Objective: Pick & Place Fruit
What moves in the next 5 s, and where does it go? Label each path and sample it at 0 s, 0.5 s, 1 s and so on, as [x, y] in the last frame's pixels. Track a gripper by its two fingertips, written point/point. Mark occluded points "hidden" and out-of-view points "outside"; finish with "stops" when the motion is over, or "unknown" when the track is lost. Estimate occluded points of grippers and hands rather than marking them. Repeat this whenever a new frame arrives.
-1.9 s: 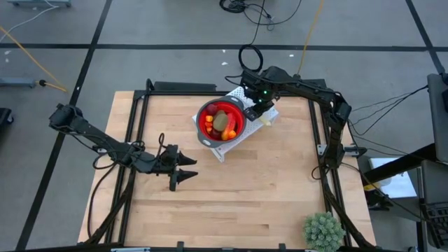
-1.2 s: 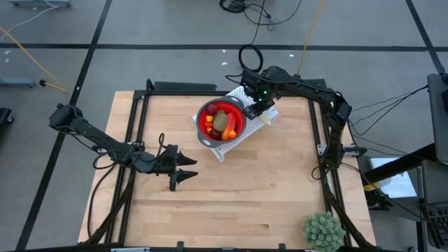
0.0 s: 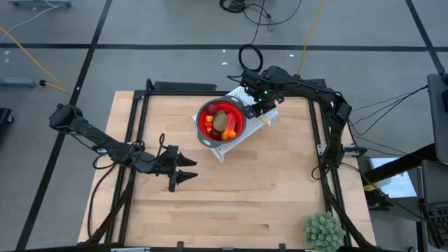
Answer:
robot's left gripper: [198, 165]/[198, 175] [198, 165]/[198, 175] [198, 166]/[198, 176] [198, 166]/[198, 176] [198, 165]/[198, 176] [198, 165]/[198, 176] [198, 164]/[198, 176] [193, 152]/[192, 165] [185, 145]/[183, 158] [182, 147]/[180, 159] [178, 146]/[177, 158]
robot's right gripper: [258, 118]/[264, 115] [258, 118]/[264, 116] [258, 119]/[265, 117] [258, 119]/[265, 117] [260, 113]/[267, 111] [271, 99]/[275, 96] [274, 100]/[274, 100] [276, 117]/[276, 117] [282, 126]/[282, 126] [281, 132]/[281, 132] [285, 135]/[285, 135]

